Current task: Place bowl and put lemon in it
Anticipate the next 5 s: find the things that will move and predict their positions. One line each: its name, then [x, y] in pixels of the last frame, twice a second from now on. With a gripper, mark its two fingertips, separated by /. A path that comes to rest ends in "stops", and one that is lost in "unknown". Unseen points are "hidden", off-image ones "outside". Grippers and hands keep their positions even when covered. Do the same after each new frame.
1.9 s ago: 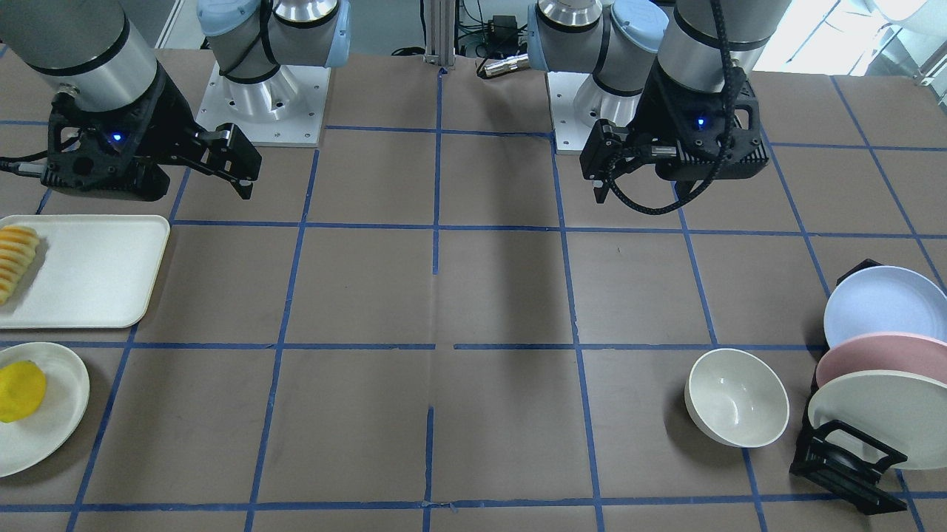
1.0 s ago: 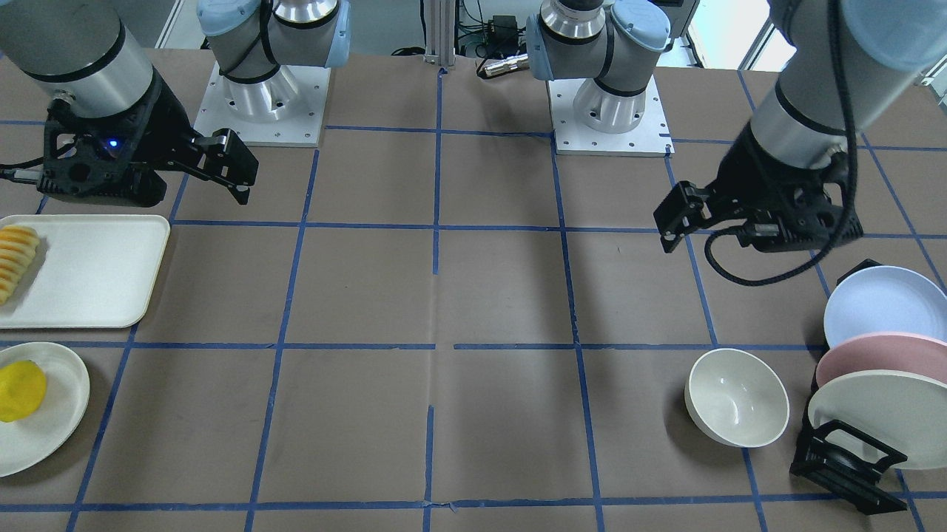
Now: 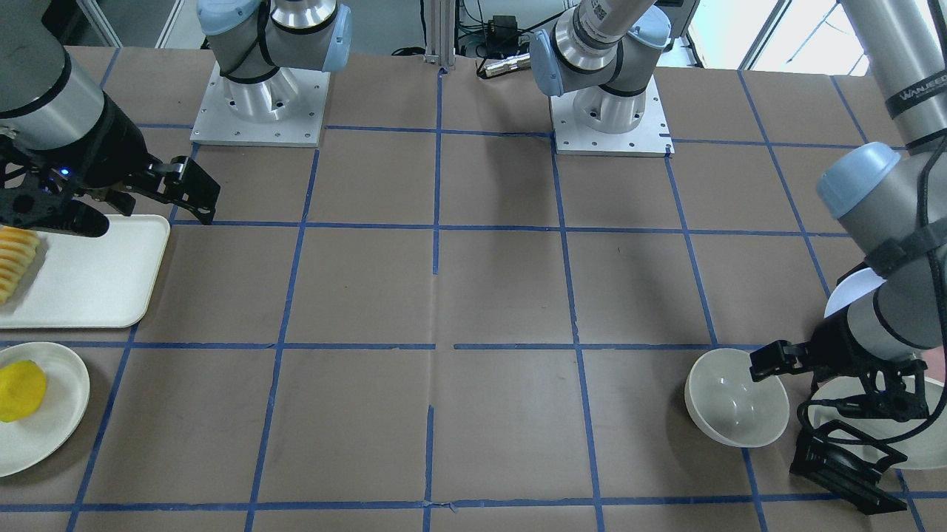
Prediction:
white bowl: [737, 398] [735, 398] [732, 398] [729, 399] [724, 396] [716, 389] [709, 382] [596, 369] [476, 355] [441, 350] [439, 348]
yellow lemon: [19, 390] [19, 390] [19, 390] [19, 390] [19, 390] [19, 390] [19, 390] [14, 386] [9, 381] [48, 360] [103, 334]
robot's left gripper: [812, 376]/[753, 375] [793, 391]/[739, 392] [780, 389]/[728, 391] [772, 390]/[725, 391] [759, 394]/[739, 395] [751, 395]/[751, 395] [750, 384]/[750, 384] [639, 365]/[639, 365] [509, 359]/[509, 359] [481, 341]/[481, 341] [491, 341]/[482, 341]
robot's right gripper: [208, 218]/[135, 210] [134, 257]/[58, 243] [56, 299]/outside [15, 344]/outside [13, 366]/outside [19, 390]/outside [33, 395]/outside [41, 394]/outside [32, 391]/outside [14, 365]/outside [78, 337]/[30, 337]

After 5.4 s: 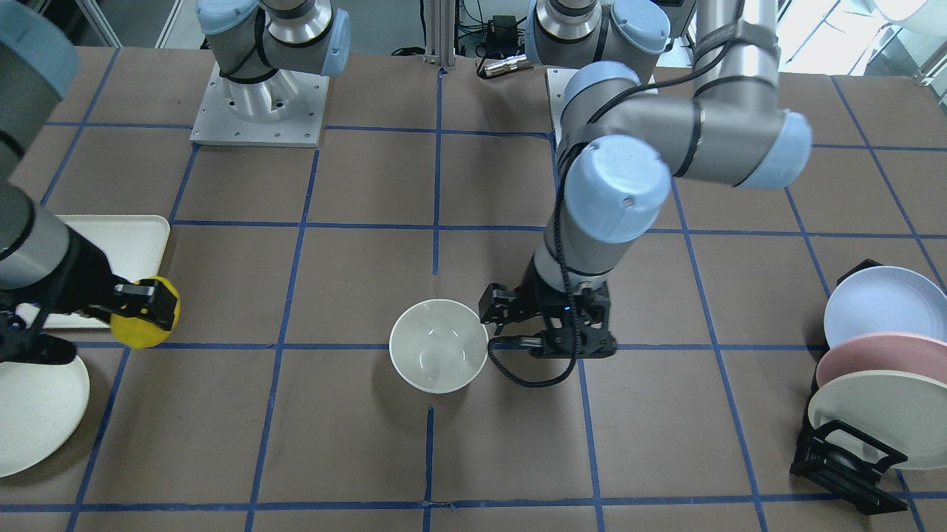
yellow lemon: [145, 313] [273, 310] [354, 320] [406, 338] [439, 352] stops
robot's left gripper: [554, 331]/[497, 331] [678, 266]/[605, 263] [696, 222]/[622, 219] stops
robot's right gripper: [163, 322]/[115, 319] [304, 306]/[258, 302] [414, 328]/[371, 326] [446, 345]/[406, 342] [453, 351]/[415, 348] [461, 356]/[424, 354] [465, 353]/[409, 351] [421, 334]/[359, 328] [340, 278]/[271, 267] [266, 238]/[198, 221] [239, 224]/[169, 205]

